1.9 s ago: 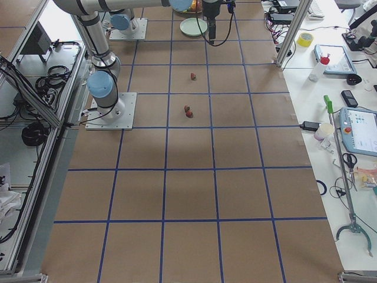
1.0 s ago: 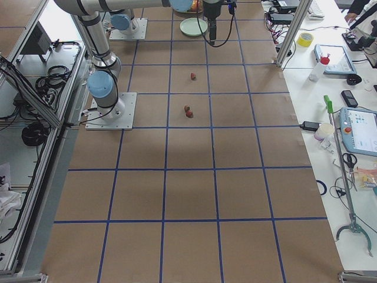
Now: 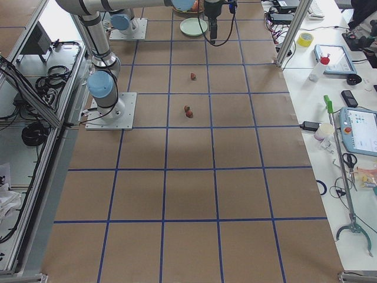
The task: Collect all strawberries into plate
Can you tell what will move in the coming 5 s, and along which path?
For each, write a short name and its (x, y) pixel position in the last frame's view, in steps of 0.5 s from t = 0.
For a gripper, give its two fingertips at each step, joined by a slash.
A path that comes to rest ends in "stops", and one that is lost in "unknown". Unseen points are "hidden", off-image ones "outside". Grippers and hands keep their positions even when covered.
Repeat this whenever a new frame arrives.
red strawberry: (193, 76) (193, 76) (193, 76) (193, 76) (193, 76) (193, 76) (193, 73) (192, 62) (191, 54) (189, 54) (187, 53)
robot's right gripper: (211, 31)/(213, 44) (211, 32)/(211, 44) (211, 42)/(205, 51) (205, 61)/(194, 68) (200, 71)/(188, 77) (199, 74)/(188, 79) (196, 74)/(190, 77) (197, 68)/(194, 70) (190, 50)/(188, 53) (187, 52)/(186, 56) (189, 46)/(187, 54)

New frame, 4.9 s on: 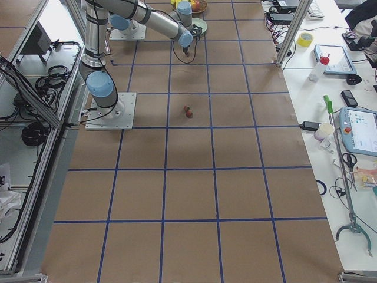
red strawberry: (187, 108) (187, 108) (187, 108) (187, 108) (187, 108) (187, 108) (188, 107) (192, 92) (197, 68) (198, 58) (198, 50)
robot's right gripper: (188, 48)/(187, 54) (197, 52)/(193, 62) (204, 78)/(198, 87) (200, 92)/(190, 99) (195, 101)/(184, 107) (194, 104)/(182, 110) (190, 107)/(186, 110) (196, 96)/(193, 98) (197, 62)/(195, 65) (199, 51)/(198, 54) (199, 47)/(198, 51)

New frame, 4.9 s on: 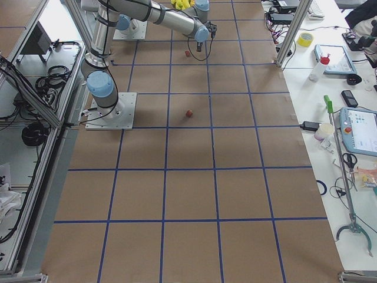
red strawberry: (189, 114) (189, 114) (189, 114) (189, 114) (189, 114) (189, 114) (189, 114) (191, 109) (194, 98) (198, 88) (198, 69)
robot's right gripper: (200, 48)/(199, 51) (196, 45)/(194, 48) (192, 44)/(188, 52) (201, 43)/(198, 53) (208, 69)/(207, 80) (197, 100)/(197, 112) (192, 105)/(193, 117) (191, 109)/(191, 118) (191, 112)/(191, 116) (198, 95)/(197, 99) (199, 59)/(198, 63)

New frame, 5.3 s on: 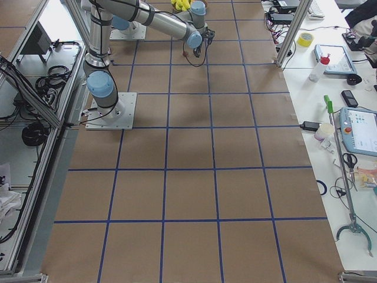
robot's left gripper: outside outside outside/(192, 0) outside outside/(196, 2) (199, 9)/(201, 15) (202, 23)/(205, 29) (199, 34)/(203, 41) (197, 40)/(201, 47) (196, 44)/(200, 51) (196, 47)/(199, 53)
robot's right gripper: (198, 54)/(197, 57) (199, 52)/(197, 56) (198, 51)/(196, 58) (202, 46)/(198, 56) (210, 51)/(207, 62) (215, 36)/(215, 48) (210, 18)/(212, 30) (205, 27)/(208, 39) (205, 36)/(207, 48) (208, 36)/(211, 47) (210, 40)/(212, 51)

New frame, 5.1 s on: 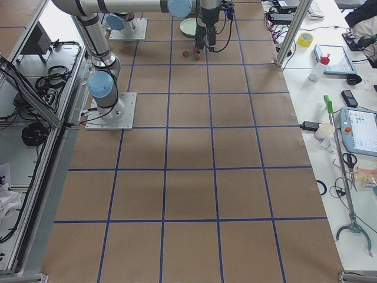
red strawberry: (196, 50) (198, 42) (200, 34) (201, 27) hidden hidden hidden (187, 25) stops
robot's left gripper: (196, 48)/(199, 53) (198, 50)/(199, 52) (201, 44)/(203, 46) (202, 27)/(202, 29) (199, 17)/(200, 20) (195, 20)/(195, 22) (194, 21)/(195, 24) (200, 17)/(203, 24) (205, 27)/(209, 33) (204, 45)/(207, 51) (200, 53)/(203, 59)

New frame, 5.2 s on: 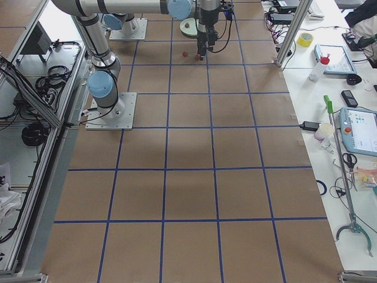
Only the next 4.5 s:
red strawberry: (197, 57) (199, 55) (200, 53) hidden hidden (198, 23) (198, 23) (198, 23) hidden hidden
robot's left gripper: (199, 54)/(201, 60) (198, 57)/(199, 60) (203, 45)/(204, 48) (204, 19)/(205, 22) (199, 20)/(199, 23) (196, 22)/(197, 25) (198, 18)/(199, 25) (197, 31)/(200, 37) (189, 46)/(191, 54) (185, 50)/(187, 57)

